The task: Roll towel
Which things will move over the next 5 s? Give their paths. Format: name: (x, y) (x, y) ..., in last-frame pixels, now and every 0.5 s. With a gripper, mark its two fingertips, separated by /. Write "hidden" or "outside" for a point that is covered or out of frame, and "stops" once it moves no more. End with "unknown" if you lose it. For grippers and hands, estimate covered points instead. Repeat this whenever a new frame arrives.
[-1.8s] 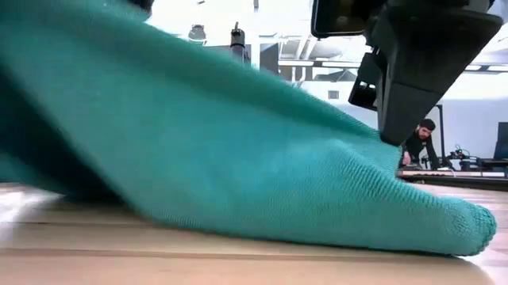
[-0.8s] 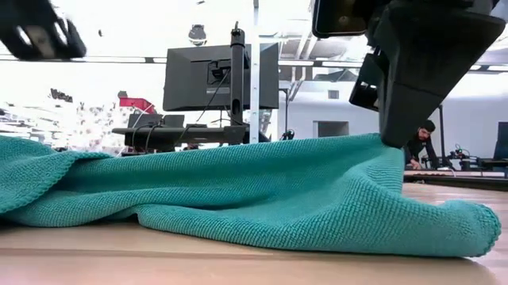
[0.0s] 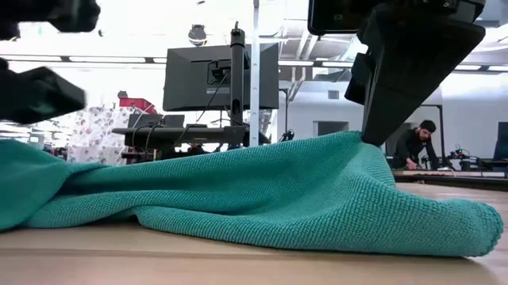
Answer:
teal towel: (246, 195) (248, 198) (243, 190) (232, 144) (235, 136) (143, 220) (143, 220) (143, 220) (205, 227) (246, 229) (262, 223)
robot's right gripper: (372, 142)/(372, 142) (371, 147)/(371, 147) (381, 148)/(381, 148) (432, 68)/(432, 68) outside outside outside/(137, 17) (27, 167)/(99, 194) (108, 256)/(180, 265) outside (200, 66)/(245, 100)

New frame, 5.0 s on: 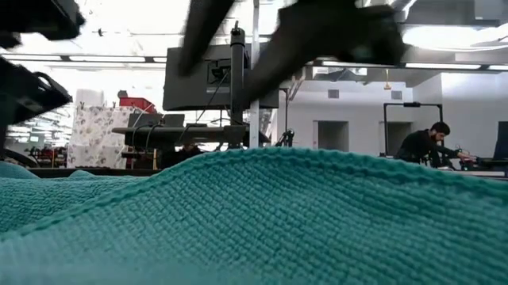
teal towel: (262, 223) (262, 223) (242, 231) (229, 231) (223, 239) (229, 233) (238, 233) (242, 231) (183, 115) (254, 141) (254, 142)
robot's left gripper: outside (89, 218)/(76, 219) (133, 218)/(132, 220) (136, 218)/(134, 220) (136, 218)/(133, 221) (152, 215)/(153, 215) (155, 214)/(156, 213) (159, 212)/(160, 212) (164, 211)/(166, 210) (150, 199)/(148, 195) (66, 121)/(57, 109)
robot's right gripper: (200, 66)/(245, 100) (170, 88)/(235, 134) (122, 133)/(186, 169) (20, 197)/(120, 240) outside outside (158, 167)/(223, 201) (210, 177)/(218, 183) outside outside outside/(459, 98)

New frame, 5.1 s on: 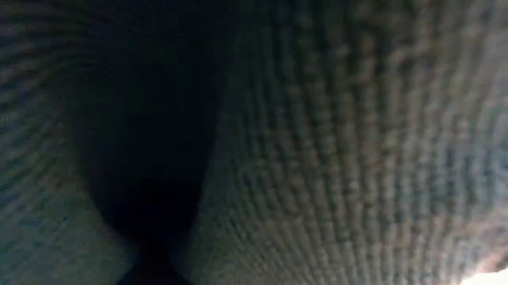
teal towel: (254, 142) (226, 131) (254, 142) (254, 142) (254, 142) (254, 201) (254, 230) stops
robot's left gripper: (35, 124)/(24, 112) outside outside (140, 125)/(144, 118) (161, 184)/(163, 182) (167, 180)/(170, 179) (172, 136)/(174, 131) (203, 45)/(202, 30) (40, 46)/outside outside outside
robot's right gripper: (409, 132)/(396, 140) (307, 238)/(315, 227) (442, 187)/(416, 178) (302, 120)/(317, 126) (309, 193)/(334, 198) (310, 192)/(328, 192) (310, 138)/(323, 146) (441, 54)/(425, 85) outside outside outside

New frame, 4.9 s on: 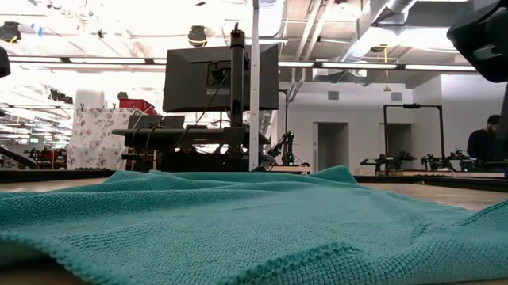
teal towel: (254, 230) (254, 230) (254, 230) (254, 230) (254, 230) (254, 230) (245, 220) (235, 208) (228, 200) (237, 212) (247, 223)
robot's left gripper: outside outside outside outside outside outside outside outside outside (26, 87)/outside outside
robot's right gripper: outside outside/(506, 150) outside outside/(492, 169) outside outside outside outside outside outside outside

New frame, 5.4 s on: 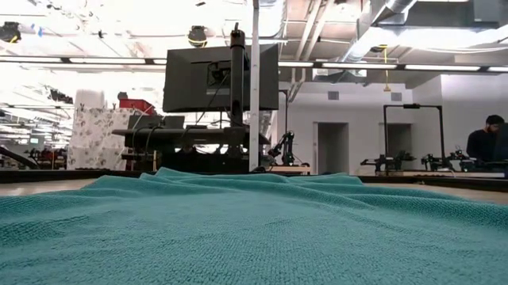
teal towel: (254, 233) (248, 232) (246, 232) (246, 232) (246, 232) (246, 232) (246, 232) (250, 172) (253, 117) (255, 131) (254, 142)

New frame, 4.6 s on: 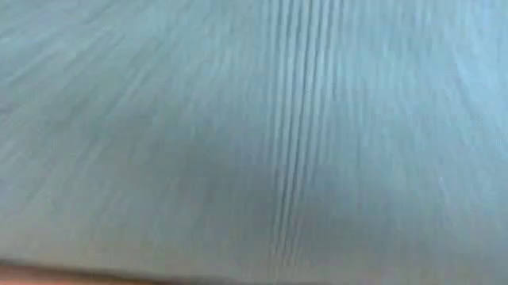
teal towel: (256, 139) (254, 142) (254, 142) (254, 142) (254, 142) (254, 142) (254, 142) (254, 142) (251, 140) (234, 129) (254, 133)

